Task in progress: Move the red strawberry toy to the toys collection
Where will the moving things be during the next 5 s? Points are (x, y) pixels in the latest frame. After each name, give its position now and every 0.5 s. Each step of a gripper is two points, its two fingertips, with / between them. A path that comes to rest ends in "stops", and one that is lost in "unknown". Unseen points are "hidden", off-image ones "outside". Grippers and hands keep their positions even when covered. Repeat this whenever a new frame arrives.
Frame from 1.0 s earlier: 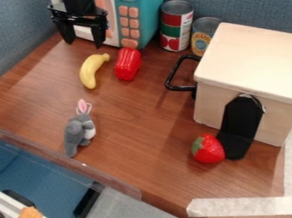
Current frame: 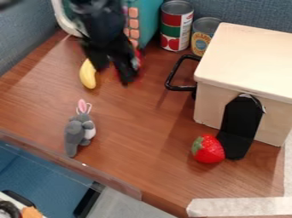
red strawberry toy: (208, 149) (208, 149) (208, 149) (208, 149) (201, 152) (178, 157) (131, 147) (128, 142) (127, 144) (124, 146) (115, 147)
black robot gripper: (99, 70)/(125, 85) (146, 97)/(169, 122) (176, 116)/(200, 146) (195, 119)/(219, 146) (192, 129)/(215, 157) (173, 145)/(195, 176) (169, 121)/(193, 149) (146, 122)/(170, 148) (127, 130)/(151, 153) (116, 136)/(140, 159) (109, 137)/(132, 159)

